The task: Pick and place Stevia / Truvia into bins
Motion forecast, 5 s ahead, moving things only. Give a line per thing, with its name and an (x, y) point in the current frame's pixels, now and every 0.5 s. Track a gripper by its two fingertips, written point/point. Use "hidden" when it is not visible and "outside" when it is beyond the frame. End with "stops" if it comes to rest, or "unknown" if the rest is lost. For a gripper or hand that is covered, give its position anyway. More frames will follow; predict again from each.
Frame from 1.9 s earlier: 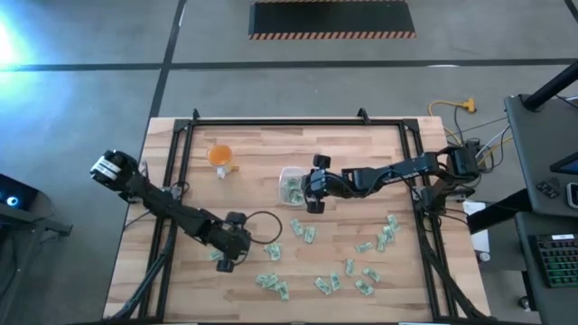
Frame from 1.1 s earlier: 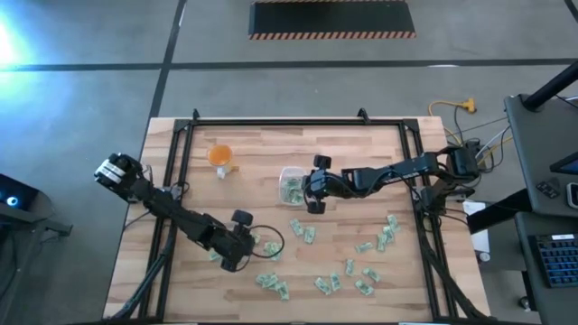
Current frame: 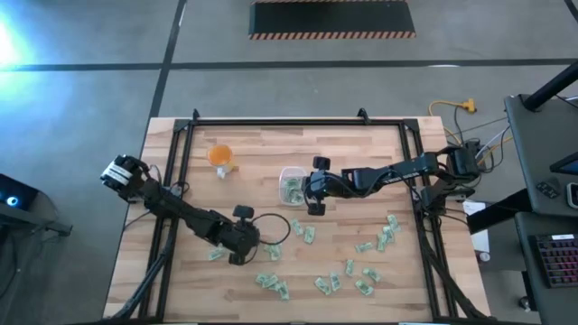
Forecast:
robot's left gripper: (256, 233)/(255, 239) (262, 232)/(262, 233) (280, 204)/(280, 204) (293, 182)/(293, 182) (296, 180)/(297, 183) (291, 175)/(292, 184) (286, 176)/(287, 185) stops
robot's right gripper: (303, 187)/(303, 183) (304, 187)/(304, 183) (316, 186)/(317, 182) (327, 189)/(327, 186) (332, 194)/(332, 191) (354, 210)/(355, 207) (379, 215)/(381, 213) (387, 222)/(393, 219) (387, 224)/(394, 220) (385, 225)/(390, 223) (377, 227)/(379, 226)

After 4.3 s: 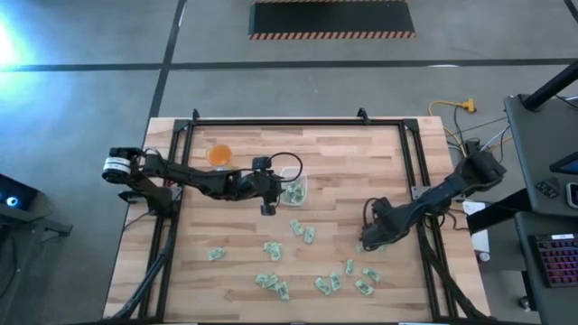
robot's right gripper: (386, 224)/(392, 221) (383, 226)/(386, 225) (375, 228)/(375, 227) (354, 222)/(354, 222) (352, 217)/(352, 217) (351, 222)/(355, 216) (350, 227)/(356, 219) (354, 225)/(359, 218) (353, 221)/(353, 221) (333, 213)/(333, 213) (309, 195)/(309, 194)

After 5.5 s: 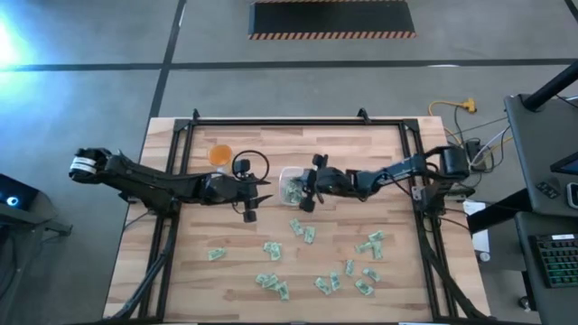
green sweetener packet: (216, 254) (216, 254) (216, 254) hidden hidden hidden hidden hidden (295, 180) stops
robot's left gripper: (269, 183)/(271, 193) (268, 185)/(269, 195) (249, 215)/(249, 224) (234, 245)/(234, 254) (221, 249)/(223, 258) (217, 245)/(218, 251) (239, 228)/(239, 228) (279, 190)/(279, 190) (295, 180)/(295, 180) (299, 174)/(299, 183) (284, 173)/(286, 184)
robot's right gripper: (293, 180)/(293, 180) (292, 177)/(294, 171) (309, 204)/(309, 195) (312, 209)/(311, 200) (312, 209)/(311, 199) (312, 209)/(311, 199) (313, 208)/(312, 199) (321, 211)/(321, 202) (316, 225)/(314, 216) (312, 233)/(310, 224) (312, 236)/(309, 227)

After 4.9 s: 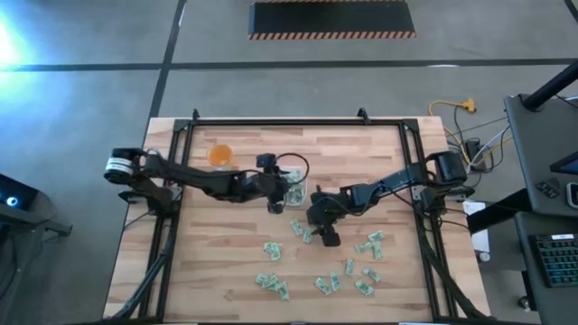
green sweetener packet: (308, 235) (307, 238) hidden hidden (311, 196) (295, 185) stops
green sweetener packet: (272, 246) (272, 246) (272, 246) (272, 246) (272, 246) (272, 246) (272, 246) (272, 246) (272, 246) (273, 235) (274, 223)
green sweetener packet: (275, 252) (275, 252) (275, 252) (275, 252) (275, 252) (275, 252) (275, 252) (275, 252) (275, 252) (275, 240) (274, 244)
robot's left gripper: (288, 172)/(290, 183) (278, 180)/(280, 191) (275, 186)/(277, 197) (274, 191)/(276, 202) (265, 200)/(267, 211) (269, 212)/(269, 223) (269, 234)/(267, 245) (269, 242)/(267, 253) (268, 239)/(267, 250) (267, 239)/(267, 239) (271, 228)/(271, 228)
robot's right gripper: (312, 235)/(310, 226) (310, 238)/(308, 230) (309, 241)/(306, 232) (312, 235)/(312, 235) (310, 192)/(310, 191) (299, 181)/(299, 181) (294, 183)/(295, 177) (296, 184)/(297, 176) (298, 184)/(299, 176) stops

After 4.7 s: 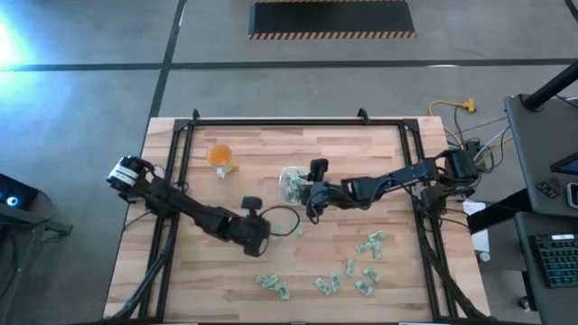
green sweetener packet: (274, 227) (275, 220) (283, 202) (290, 190) stops
green sweetener packet: (275, 232) (272, 252) (271, 260) stops
green sweetener packet: (296, 227) (296, 227) (296, 227) (296, 227) (296, 227) (296, 227) (296, 227) (297, 226) (299, 225) hidden (292, 199)
robot's left gripper: (268, 223)/(268, 224) (268, 216)/(268, 216) (278, 197)/(278, 197) (285, 185)/(285, 185) (284, 180)/(286, 189) (266, 192)/(268, 202) (258, 209)/(259, 219) stops
robot's right gripper: (300, 184)/(301, 177) (303, 184)/(303, 177) (304, 182)/(305, 176) (322, 180)/(323, 174) (321, 204)/(321, 198) (311, 232)/(309, 226) (302, 238)/(299, 230) (300, 239)/(297, 229) (302, 232)/(300, 225) (302, 229)/(302, 229) (294, 214)/(294, 214)

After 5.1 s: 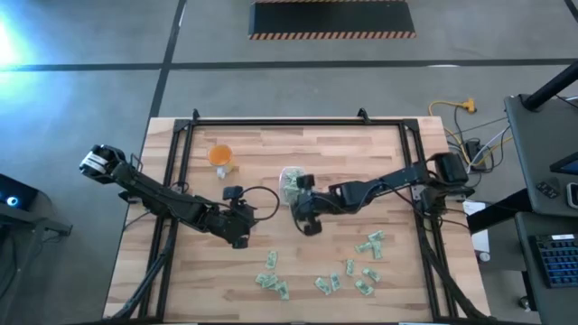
green sweetener packet: (271, 260) (271, 260) (271, 260) (271, 260) (271, 258) (278, 238) (290, 188) stops
green sweetener packet: (292, 199) (291, 181) stops
robot's left gripper: (256, 209)/(257, 219) (256, 211)/(258, 221) (269, 240)/(266, 250) (273, 248)/(270, 258) (272, 250)/(271, 254) (278, 235)/(278, 235) (289, 183)/(289, 184) (290, 174)/(291, 177) (289, 170)/(291, 179) stops
robot's right gripper: (293, 204)/(293, 204) (296, 189)/(296, 184) (301, 194)/(301, 185) (315, 195)/(315, 187) (315, 195)/(315, 188) (319, 196)/(319, 189) (331, 206)/(332, 199) (342, 221)/(342, 215) (352, 237)/(352, 232) (359, 246)/(360, 241) (360, 250)/(361, 245)

